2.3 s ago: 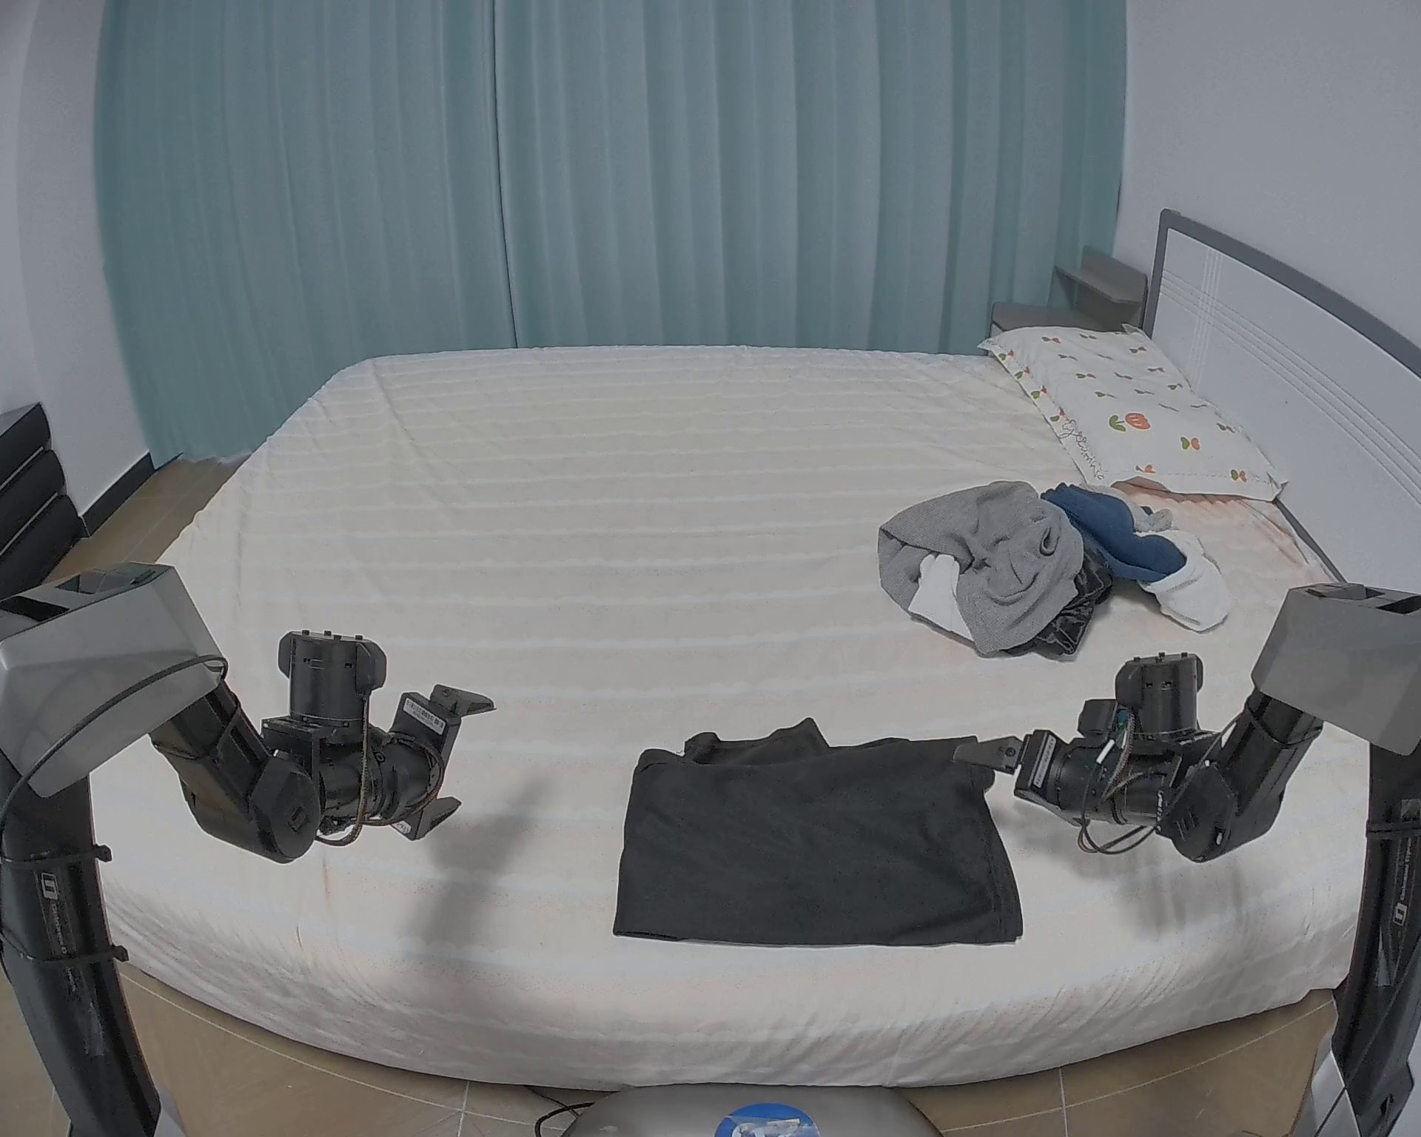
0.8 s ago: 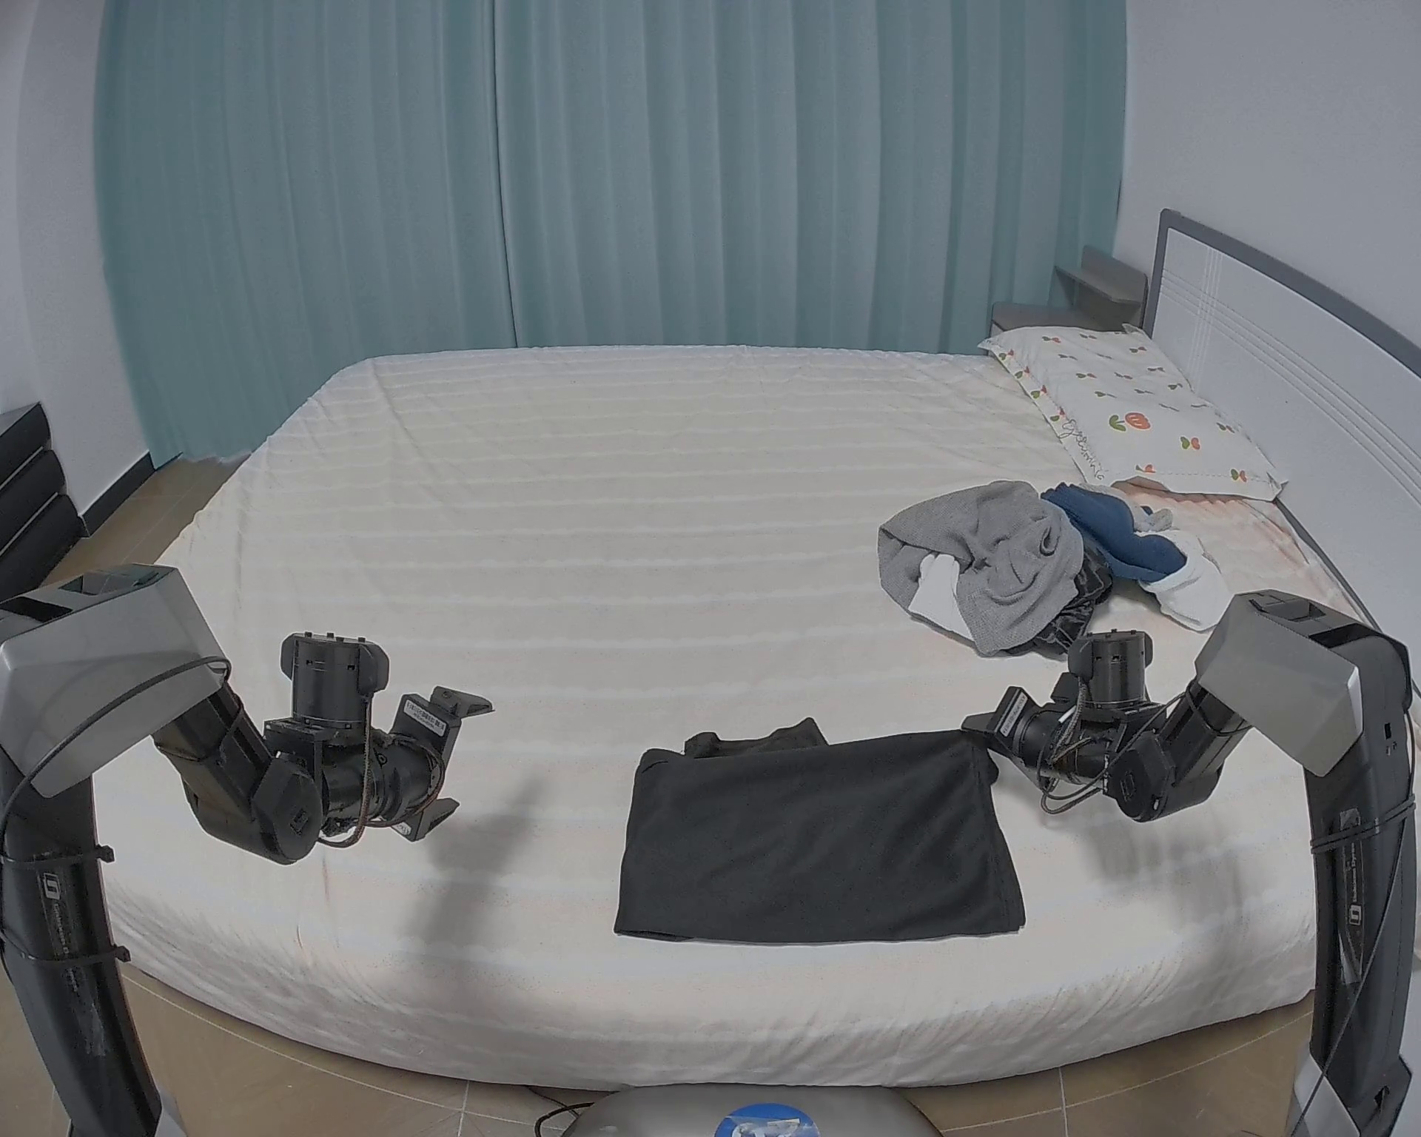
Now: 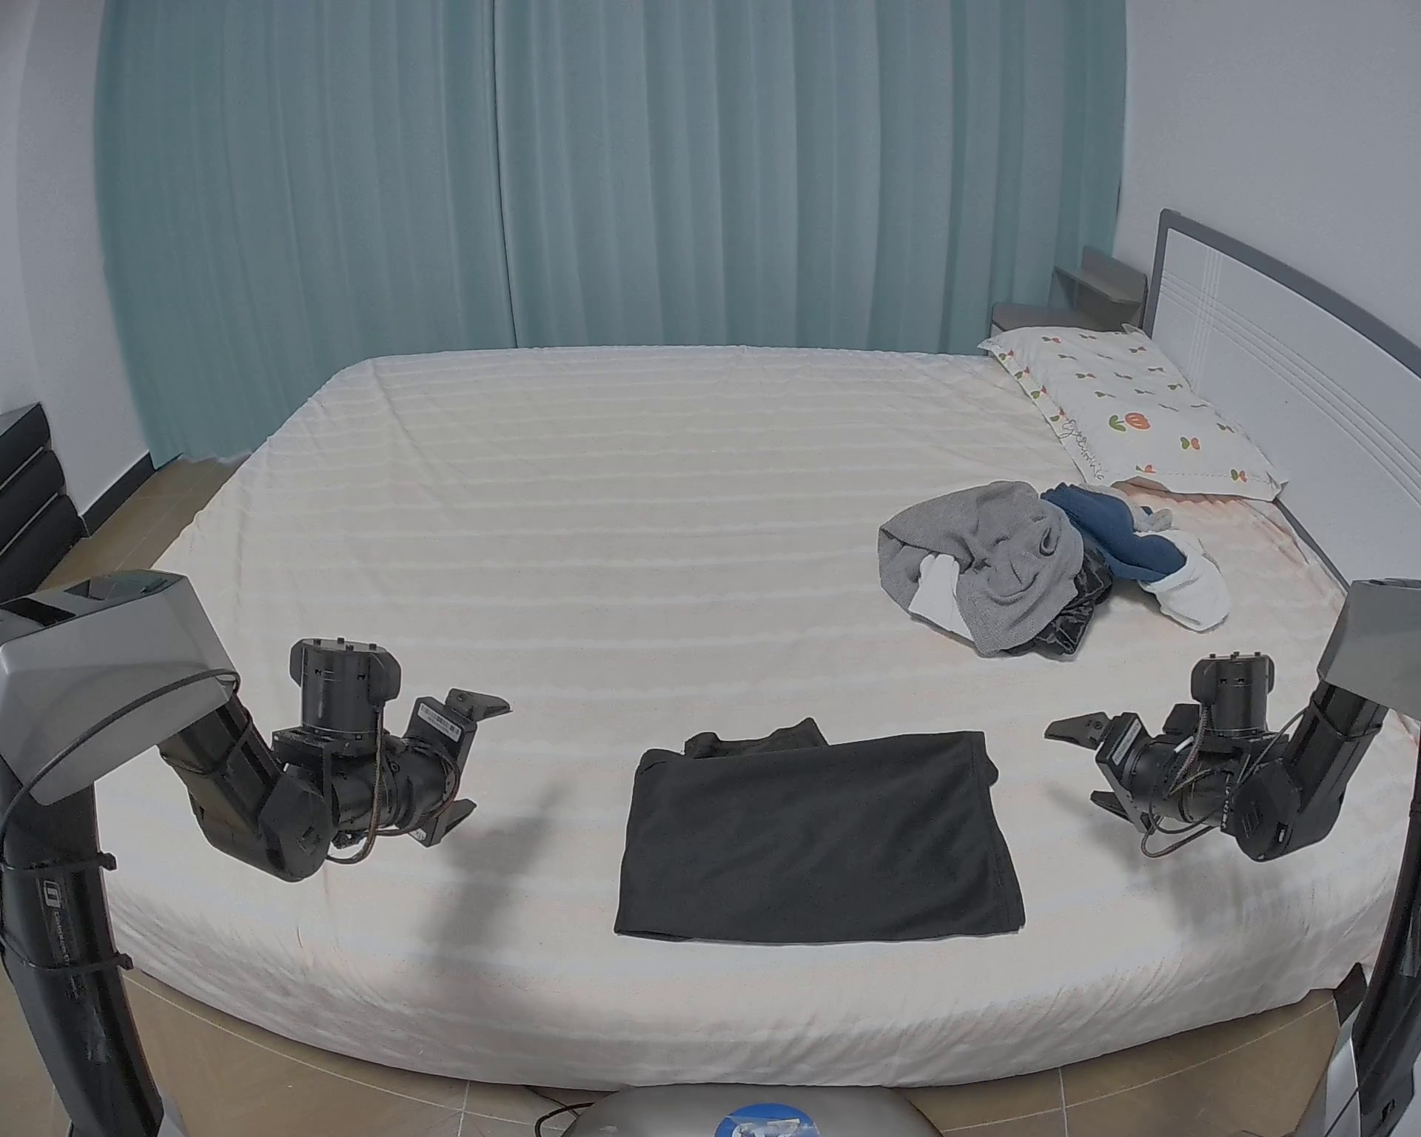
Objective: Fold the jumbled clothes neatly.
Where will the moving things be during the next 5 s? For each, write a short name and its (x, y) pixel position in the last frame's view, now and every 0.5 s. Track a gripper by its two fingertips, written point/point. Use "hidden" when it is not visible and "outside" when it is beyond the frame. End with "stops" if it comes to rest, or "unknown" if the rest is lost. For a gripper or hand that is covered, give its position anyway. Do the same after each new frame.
black folded garment: (815, 837) (805, 834) (795, 831) (767, 830) (739, 829) (719, 831) (713, 837) (708, 842) stops
robot's left gripper: (474, 800)/(506, 707) (497, 828)/(536, 737) (497, 831)/(536, 740) (498, 830)/(538, 739) (503, 833)/(543, 743) (495, 823)/(551, 747) (506, 814)/(568, 750) (516, 837)/(586, 784) (506, 825)/(577, 775) (514, 830)/(578, 787) (520, 804)/(525, 799)
robot's right gripper: (1052, 723)/(1094, 786) (1062, 743)/(1101, 810) (1059, 747)/(1098, 813) (1059, 748)/(1098, 814) (1058, 749)/(1097, 815) (1054, 755)/(1094, 820) stops

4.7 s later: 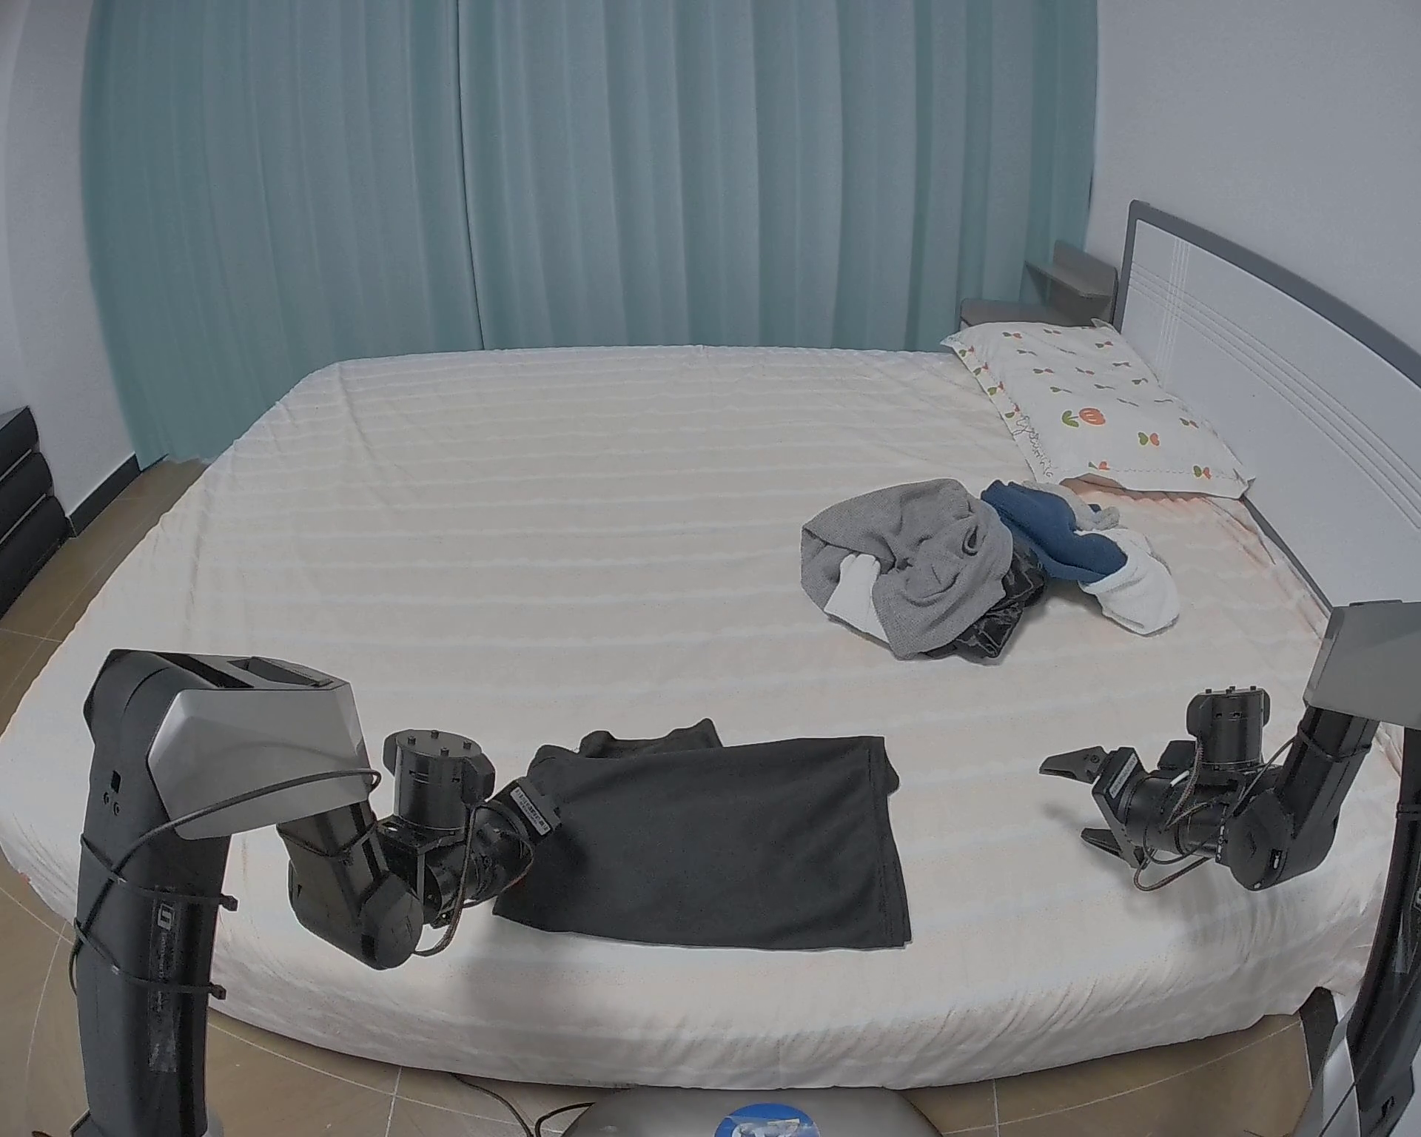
black folded garment: (708, 842) (693, 842) (680, 845) (667, 849) (656, 851) (649, 854) (651, 859) (651, 870) stops
robot's left gripper: (536, 812)/(550, 801) (511, 800)/(516, 795) (497, 803)/(502, 798) (480, 804)/(485, 799) (463, 796)/(467, 791) (459, 807)/(464, 802) (462, 816)/(466, 811) (437, 840)/(495, 775) (395, 797)/(462, 740) (318, 690)/(391, 632) (189, 642)/(274, 597)
robot's right gripper: (1048, 758)/(1087, 823) (1049, 759)/(1088, 825) (1050, 760)/(1088, 825) (1050, 759)/(1089, 825) (1051, 758)/(1089, 824) (1052, 756)/(1091, 822) (1052, 756)/(1090, 822) (1052, 757)/(1090, 823) (1051, 740)/(1095, 806) (1115, 673)/(1176, 724) (1260, 721)/(1320, 741)

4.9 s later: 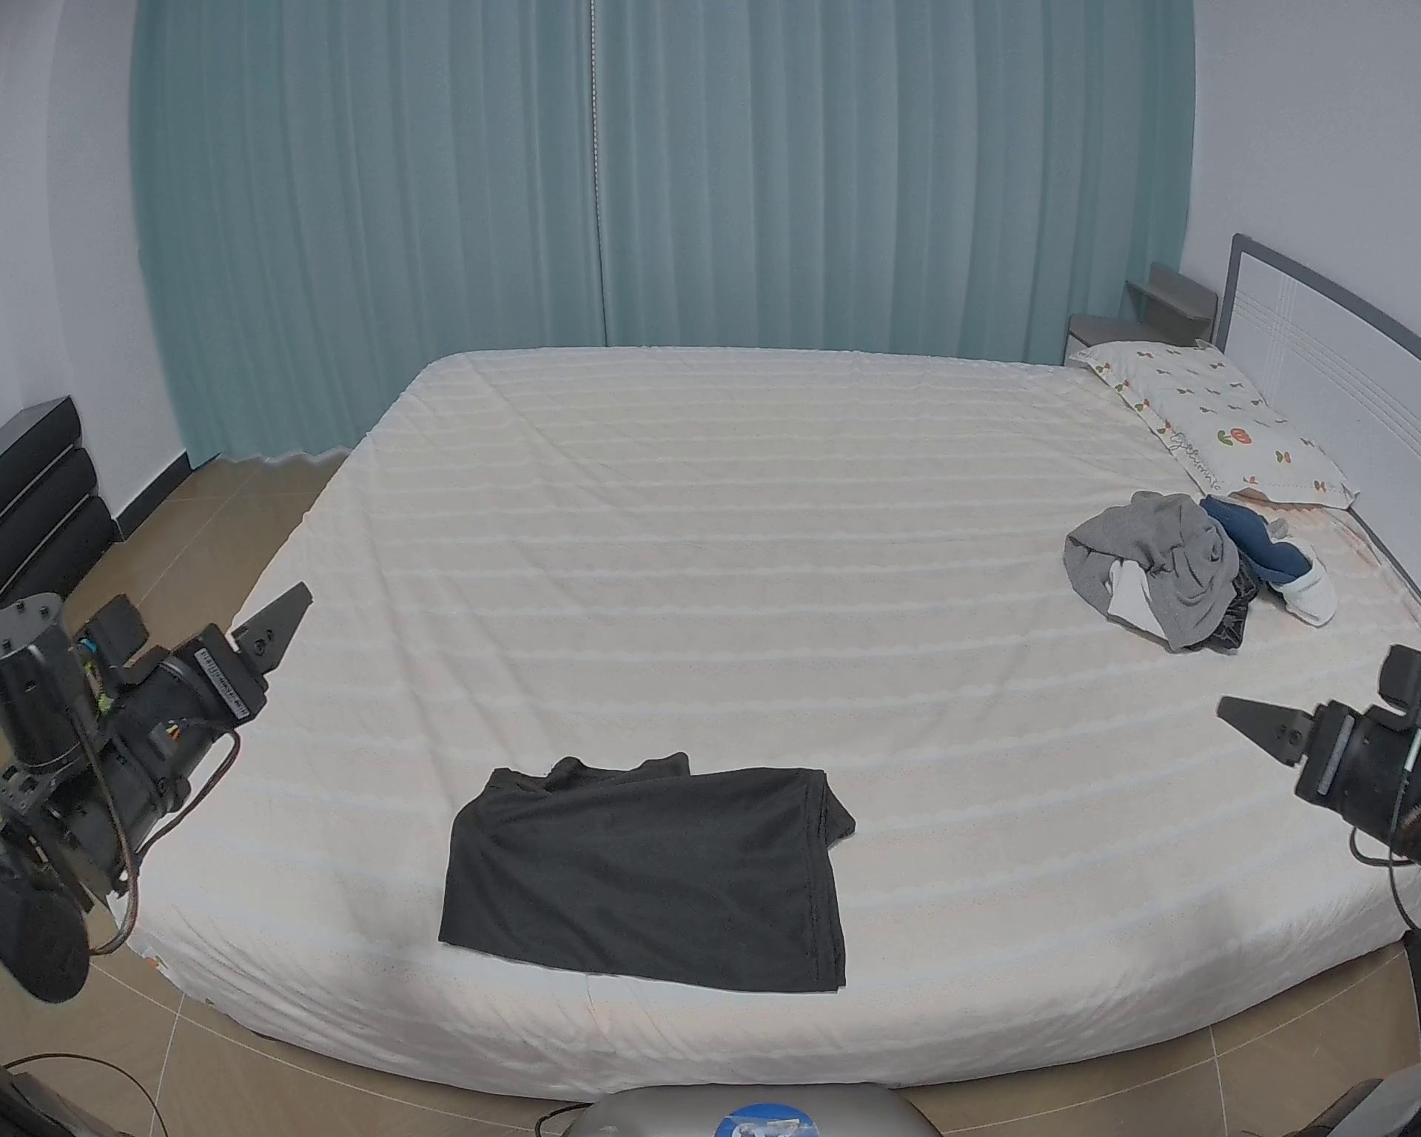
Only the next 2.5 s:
robot's left gripper: (217, 642)/(300, 591) (78, 718)/(161, 711) (25, 897)/(123, 953) (19, 893)/(119, 963) (80, 951)/(180, 1012) (72, 949)/(169, 1002)
robot's right gripper: (1230, 693)/(1292, 723) (1357, 852)/(1407, 826) (1338, 979)/(1417, 915) (1334, 959)/(1415, 890) (1324, 968)/(1404, 905) (1327, 964)/(1404, 906)

